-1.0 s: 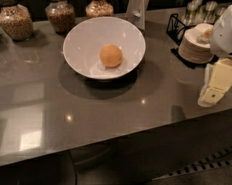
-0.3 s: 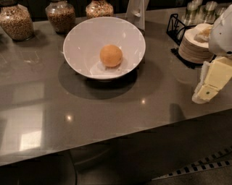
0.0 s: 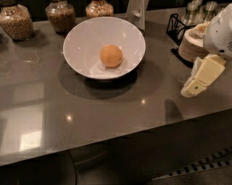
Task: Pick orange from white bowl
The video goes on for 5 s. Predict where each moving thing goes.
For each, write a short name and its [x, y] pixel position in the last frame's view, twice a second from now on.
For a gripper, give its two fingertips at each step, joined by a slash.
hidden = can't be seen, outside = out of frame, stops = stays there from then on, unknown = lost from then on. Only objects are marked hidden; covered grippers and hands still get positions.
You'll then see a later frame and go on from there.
robot gripper: [185, 94]/[189, 33] [162, 78]/[171, 18] [141, 67]/[150, 6] [138, 67]/[145, 8] [128, 65]/[132, 12] [117, 62]/[122, 17] [112, 59]/[115, 30] [109, 60]/[110, 39] [107, 68]/[109, 38] [109, 70]/[111, 37] [110, 73]/[112, 40]

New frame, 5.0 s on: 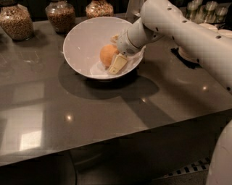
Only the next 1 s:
robot gripper: [110, 73]/[112, 40] [109, 71]/[111, 44] [108, 69]/[110, 46]

